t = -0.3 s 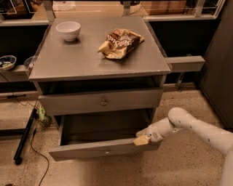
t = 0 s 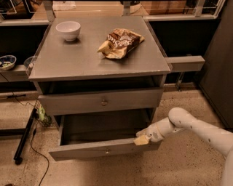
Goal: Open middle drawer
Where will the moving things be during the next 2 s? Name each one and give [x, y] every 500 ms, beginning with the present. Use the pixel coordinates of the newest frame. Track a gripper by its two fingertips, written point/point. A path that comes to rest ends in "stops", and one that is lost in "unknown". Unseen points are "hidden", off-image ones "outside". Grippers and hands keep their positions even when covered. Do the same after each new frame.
robot gripper: [135, 142]/[137, 135] [135, 141]/[137, 135] [134, 143]/[137, 135] [133, 145]/[137, 135] [132, 147]/[137, 135]

